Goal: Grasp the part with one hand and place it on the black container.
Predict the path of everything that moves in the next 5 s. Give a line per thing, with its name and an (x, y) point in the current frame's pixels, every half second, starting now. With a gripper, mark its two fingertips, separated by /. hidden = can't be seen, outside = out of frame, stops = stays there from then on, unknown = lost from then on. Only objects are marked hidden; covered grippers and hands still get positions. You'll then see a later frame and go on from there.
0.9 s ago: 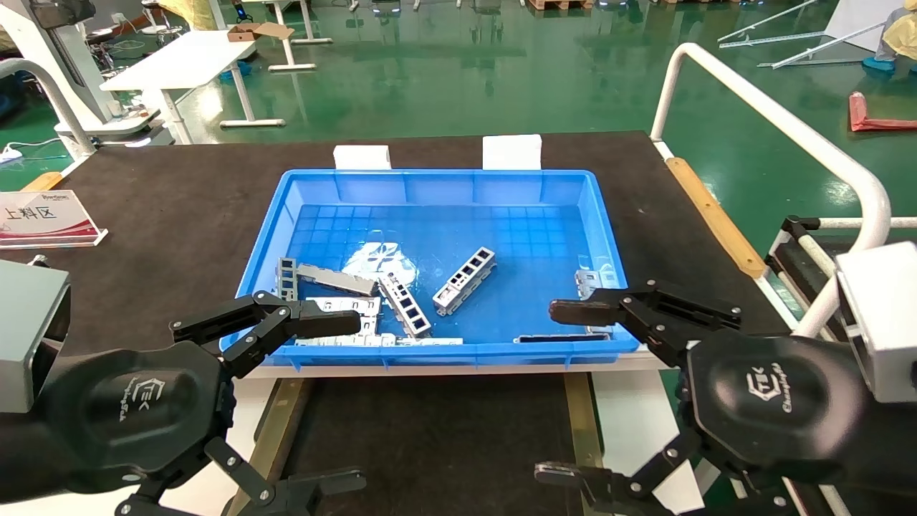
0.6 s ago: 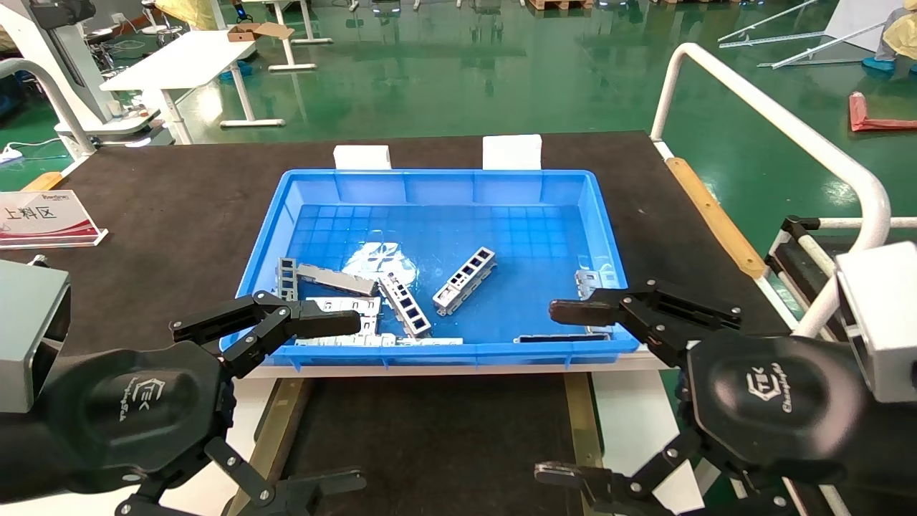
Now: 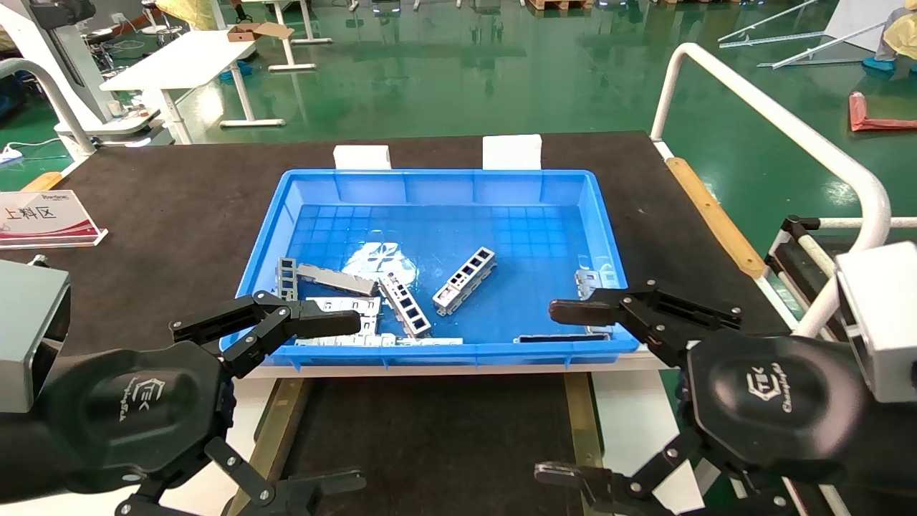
slotted silver metal part: (464, 281) (464, 281) (464, 281) (464, 281) (464, 281) (464, 281) (464, 281) (464, 281) (464, 281) (473, 261) (483, 235)
robot's left gripper: (341, 469)/(341, 340) (341, 469)/(341, 340) (344, 466)/(342, 339) (381, 426)/(369, 321) (440, 339)/(412, 271) (476, 275)/(441, 232) (485, 270)/(448, 235) (481, 285)/(445, 253) (478, 291)/(451, 268) (473, 282)/(460, 271) (490, 245)/(482, 238)
robot's right gripper: (550, 474)/(550, 310) (550, 474)/(550, 310) (550, 474)/(550, 310) (550, 474)/(550, 310) (550, 474)/(550, 310) (550, 474)/(550, 310) (550, 474)/(550, 310) (546, 469)/(547, 313) (531, 442)/(533, 330) (520, 407)/(522, 356) (518, 386)/(518, 375)

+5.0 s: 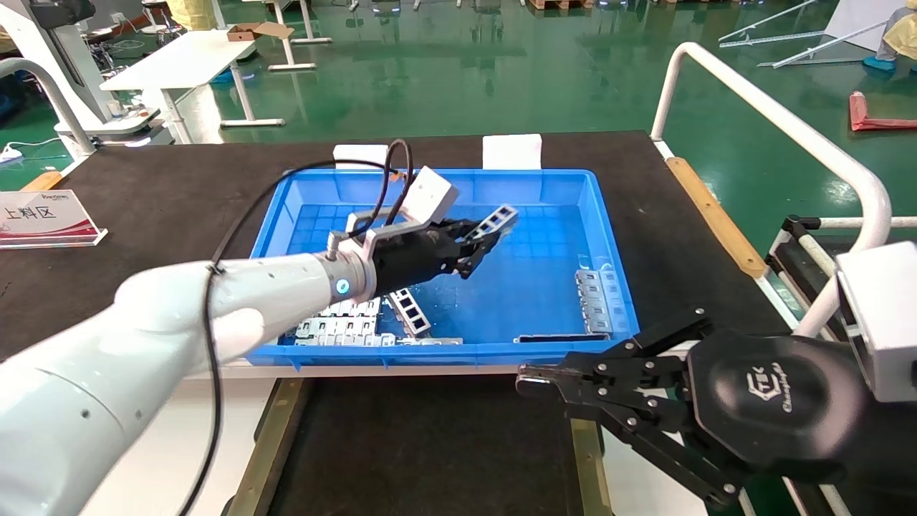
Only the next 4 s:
slotted silver metal part: (483, 235) (486, 325) (489, 415) (481, 444) (467, 432) (453, 420) (449, 425) (454, 431) (457, 433)
robot's left gripper: (490, 245)/(482, 238) (504, 261)/(497, 249) (497, 410)/(490, 396) (476, 434)/(467, 428) (468, 405)/(459, 404) (456, 412)/(447, 412) (451, 416)/(443, 417) (455, 418)/(445, 419) (464, 420)/(443, 420)
robot's right gripper: (518, 386)/(518, 375) (518, 384)/(518, 376) (518, 384)/(518, 376) (518, 384)/(518, 376) (518, 384)/(518, 376) (518, 384)/(518, 376) (518, 384)/(518, 376) (518, 388)/(518, 373) (521, 413)/(523, 351)

